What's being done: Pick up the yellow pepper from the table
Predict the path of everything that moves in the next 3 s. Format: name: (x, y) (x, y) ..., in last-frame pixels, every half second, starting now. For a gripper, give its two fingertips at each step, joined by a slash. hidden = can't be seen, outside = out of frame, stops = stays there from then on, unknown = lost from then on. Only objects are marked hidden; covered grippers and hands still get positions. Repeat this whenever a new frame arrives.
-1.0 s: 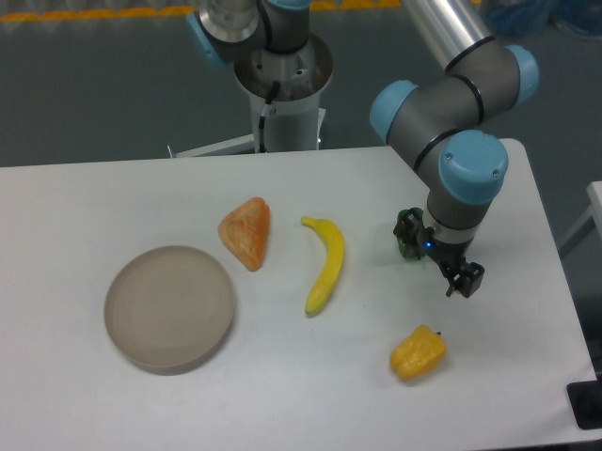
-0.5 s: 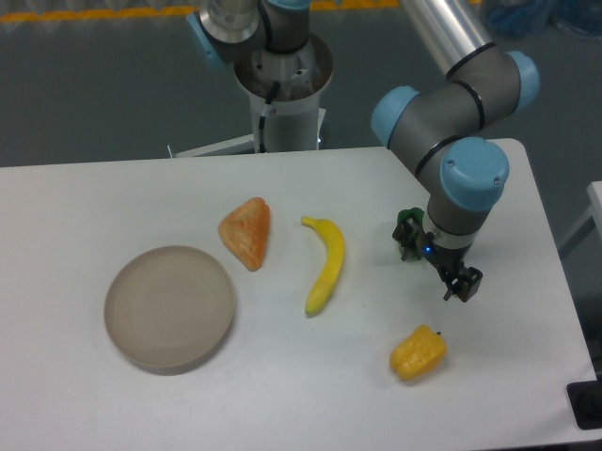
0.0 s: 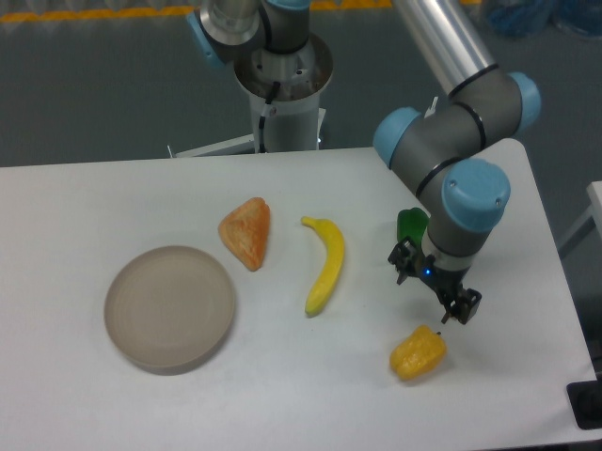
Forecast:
yellow bell pepper: (418, 353) (418, 353) (418, 353) (418, 343) (426, 305) (436, 272) (437, 269)
gripper: (446, 315)/(404, 281) (437, 346)/(395, 313) (438, 362)/(395, 330) (417, 355)/(415, 353) (426, 306)/(423, 304) (438, 271)/(436, 269) (437, 270)/(436, 270)

